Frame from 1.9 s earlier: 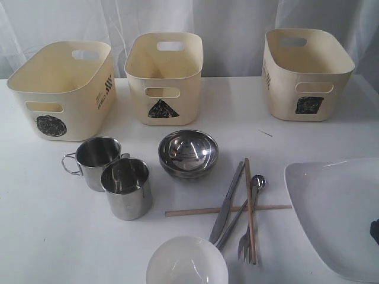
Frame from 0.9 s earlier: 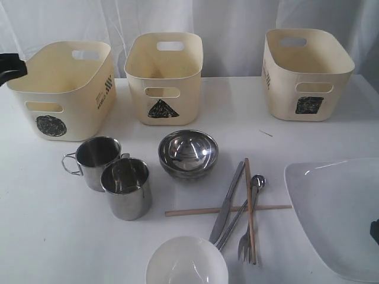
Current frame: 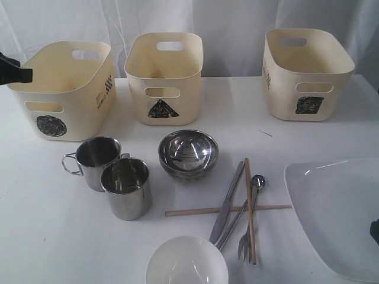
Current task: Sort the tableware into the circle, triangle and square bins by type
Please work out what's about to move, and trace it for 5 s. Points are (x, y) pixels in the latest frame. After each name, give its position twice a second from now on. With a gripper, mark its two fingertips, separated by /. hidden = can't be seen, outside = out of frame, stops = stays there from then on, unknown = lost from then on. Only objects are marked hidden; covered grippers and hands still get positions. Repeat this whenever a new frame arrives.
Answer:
steel mug with wire handle: (96, 163) (96, 163) (96, 163) (96, 163) (96, 163) (96, 163) (96, 163) (94, 160) (87, 142) (69, 91) (58, 72)
robot's left gripper: (46, 54)/(48, 54) (70, 64)/(72, 64) (101, 71)/(103, 70) (83, 40)/(85, 40) (69, 76)/(72, 77) (84, 82)/(114, 90) (95, 95)/(121, 103) (114, 116)/(120, 118) (98, 92)/(104, 95) outside outside

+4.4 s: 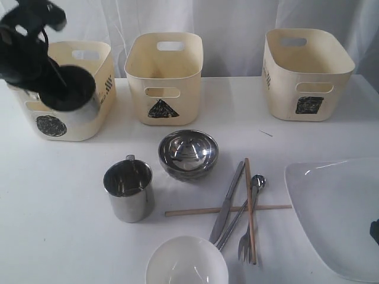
steel mug with wire handle: (71, 95) (60, 76) (55, 71) (60, 86) hidden hidden (62, 92) stops
steel mug: (129, 190) (129, 190) (129, 190) (129, 190) (129, 190) (129, 190) (129, 190) (122, 181) (110, 166) (25, 24) (57, 61)
robot's left gripper: (67, 22)/(74, 26) outside (49, 18)/(64, 19) (48, 9)/(65, 10) (82, 45)/(100, 48) (98, 98)/(133, 104) (120, 116)/(153, 123) (134, 135)/(163, 142) (134, 114)/(141, 118) outside (66, 18)/(73, 19)

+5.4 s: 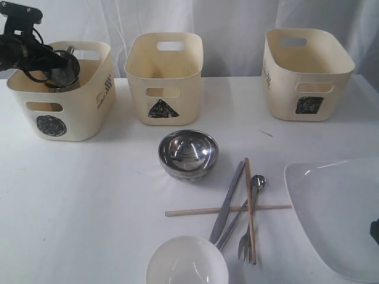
steel bowl: (188, 154) (188, 154) (188, 154) (188, 154) (188, 154) (186, 151) (153, 107) (72, 54) (58, 59) (63, 75) (65, 85)
robot's left gripper: (62, 16)/(81, 19) outside (153, 3)/(178, 8) (167, 83)/(188, 87) (175, 97)/(202, 98) (182, 119)/(206, 119) (181, 109)/(192, 110) outside (43, 5)/(55, 5) (56, 26)/(68, 27) (42, 11)/(68, 13)

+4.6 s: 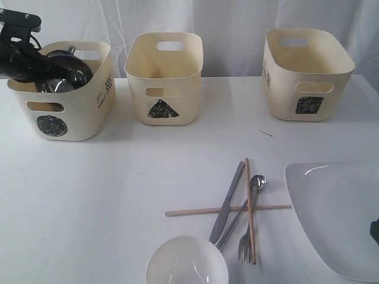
steel bowl: (64, 79) (65, 87) (66, 95) (67, 99) (67, 99) (67, 99) (67, 99) (67, 99) (67, 99) hidden (67, 99)
white bowl: (187, 269) (187, 269) (187, 269) (187, 269) (187, 269) (187, 269) (187, 269) (186, 268) (161, 216) (107, 116) (66, 65)
robot's left gripper: (53, 26)/(69, 27) (51, 5)/(78, 8) (123, 87)/(150, 94) (164, 149)/(192, 162) (168, 189)/(200, 207) (174, 193)/(206, 210) (179, 201)/(209, 220) (189, 216)/(212, 231) (191, 204)/(197, 209) outside (53, 16)/(59, 16)

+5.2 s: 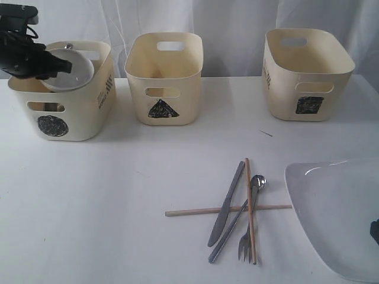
white bowl: (65, 70) (65, 101) stops
robot's left gripper: (49, 26)/(67, 27) (34, 3)/(56, 3) (33, 14)/(40, 13) outside outside outside outside outside outside outside outside
robot's right gripper: (374, 229)/(374, 229) (374, 229)/(374, 229) (374, 229)/(374, 229) (374, 229)/(374, 229) (374, 229)/(374, 229) (374, 229)/(374, 229) (374, 229)/(374, 229) (374, 229)/(374, 229) (374, 229)/(374, 229) outside outside

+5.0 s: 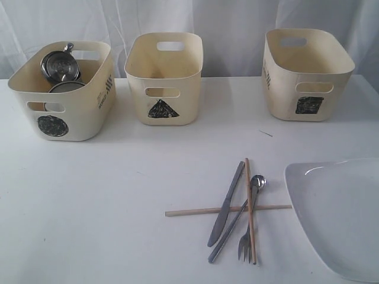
steel table knife: (226, 205) (226, 205) (226, 205) (226, 205) (226, 205) (226, 205) (225, 204) (223, 204) (223, 204) (219, 206) (215, 208)
robot's right gripper: outside outside (336, 165)/(354, 153) (264, 161)/(302, 163) (214, 164)/(245, 172) (209, 179)/(238, 189) (206, 181)/(233, 192) (215, 184)/(242, 194) (220, 188)/(238, 193) (227, 188)/(233, 190) (208, 186)/(214, 188)

